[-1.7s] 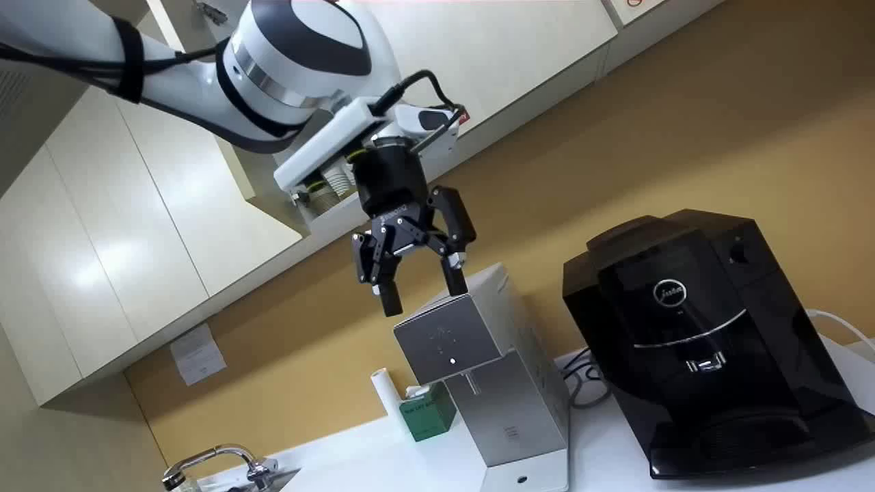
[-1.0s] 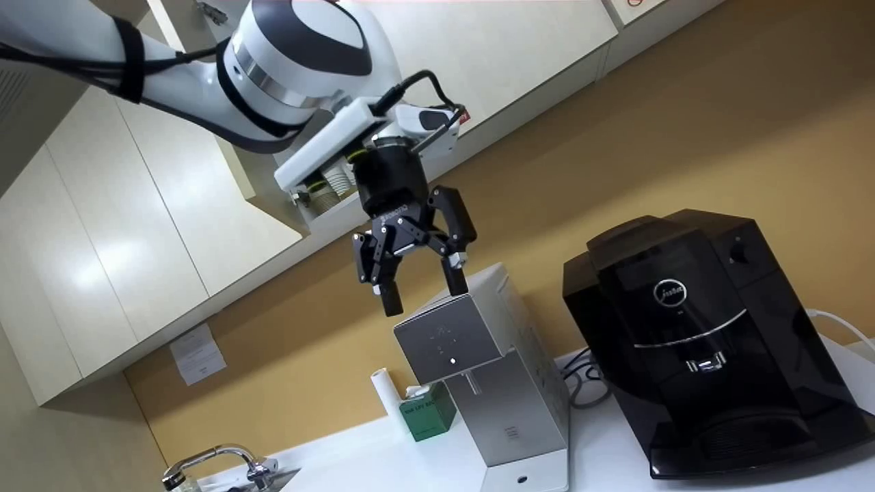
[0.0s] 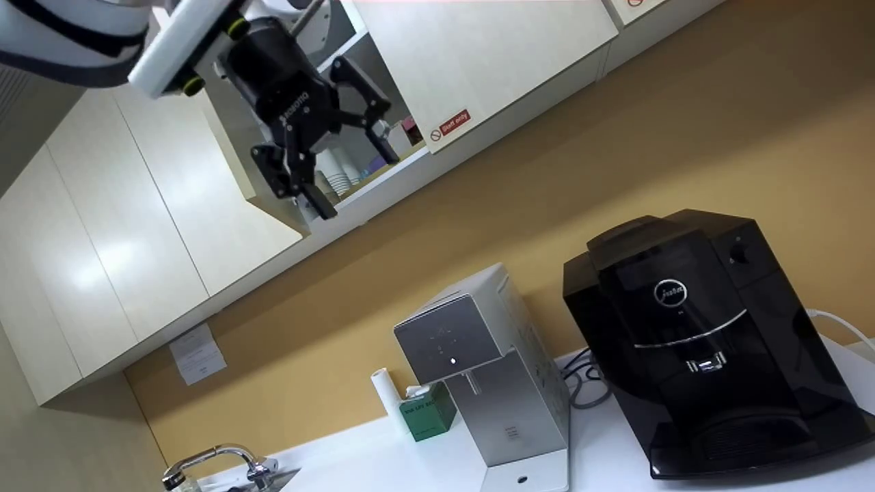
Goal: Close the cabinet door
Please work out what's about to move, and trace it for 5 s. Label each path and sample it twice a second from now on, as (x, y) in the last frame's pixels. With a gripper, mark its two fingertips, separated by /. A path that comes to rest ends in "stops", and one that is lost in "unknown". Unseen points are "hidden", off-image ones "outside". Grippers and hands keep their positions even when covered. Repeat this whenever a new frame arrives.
light wood cabinet door: (215, 87) (215, 87) (215, 87) (215, 87) (215, 87) (215, 87) (215, 87) (216, 86) (219, 83) (222, 80) (230, 77)
gripper: (392, 161)/(333, 213) (375, 149)/(318, 201) (323, 163)/(271, 203) (277, 163)/(224, 197) (267, 153)/(216, 185) (271, 152)/(223, 183) (267, 164)/(225, 192) (255, 174)/(235, 185) (253, 174)/(239, 182) (277, 161)/(262, 169) (284, 148)/(269, 156)

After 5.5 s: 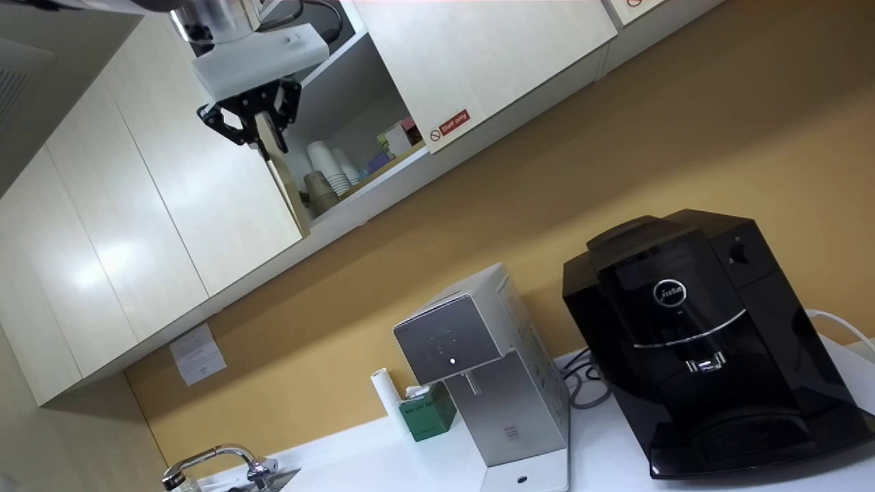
light wood cabinet door: (230, 77) (231, 77) (236, 74) (247, 72) (252, 71) (256, 69) (263, 68) (269, 67) (275, 66) stops
gripper: (283, 149)/(268, 156) (287, 157)/(272, 164) (294, 166)/(280, 172) (318, 159)/(305, 164) (327, 157)/(315, 161) (336, 155)/(324, 160) (349, 153)/(339, 157) (365, 151)/(356, 154) (376, 150)/(369, 153) (382, 150)/(375, 152) (378, 148)/(368, 152)

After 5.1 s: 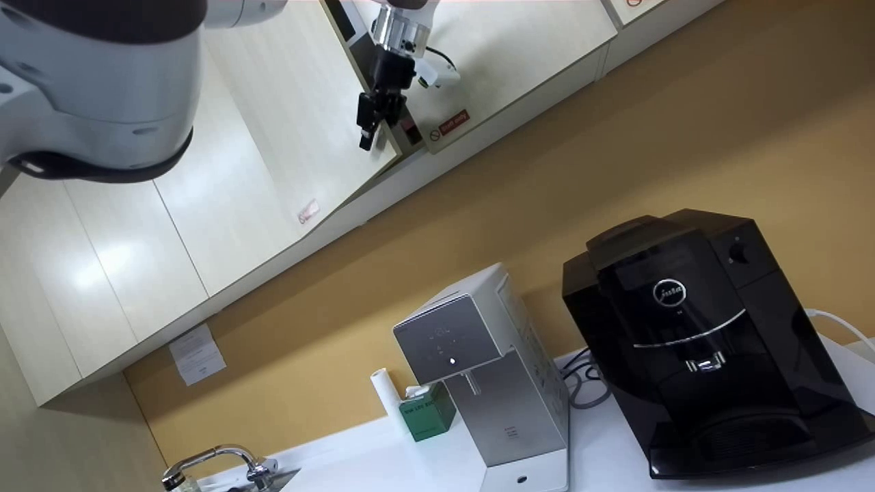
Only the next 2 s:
gripper: (378, 147)/(366, 151) (384, 133)/(363, 141) (398, 121)/(377, 134) (408, 115)/(385, 131) (412, 61)/(390, 88)

